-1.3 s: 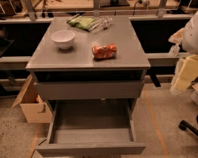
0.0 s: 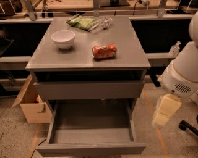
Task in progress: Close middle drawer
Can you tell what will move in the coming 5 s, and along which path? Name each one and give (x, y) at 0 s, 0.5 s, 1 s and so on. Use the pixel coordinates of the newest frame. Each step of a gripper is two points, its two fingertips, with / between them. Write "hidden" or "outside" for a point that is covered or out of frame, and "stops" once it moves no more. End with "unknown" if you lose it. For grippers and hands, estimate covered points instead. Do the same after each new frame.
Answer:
grey drawer: (92, 128) (92, 128) (92, 128) (92, 128) (92, 128) (92, 128) (92, 128) (92, 128) (92, 126) (92, 125) (92, 124)
robot gripper: (157, 127)/(156, 122) (150, 141)/(150, 135) outside outside outside outside outside outside outside outside (124, 153)/(124, 148)

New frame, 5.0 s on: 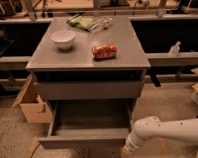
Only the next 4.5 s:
grey drawer: (92, 124) (92, 120) (92, 116) (92, 115) (93, 113) (92, 111) (92, 110) (92, 108) stops
robot gripper: (124, 153)/(124, 148) (121, 146)/(121, 141) (118, 138)/(118, 133) (117, 136)/(118, 131) (117, 130)/(118, 125) (118, 123)/(119, 119) (119, 119)/(120, 115) (119, 116)/(120, 112) (123, 116)/(124, 112) (127, 122)/(128, 118)

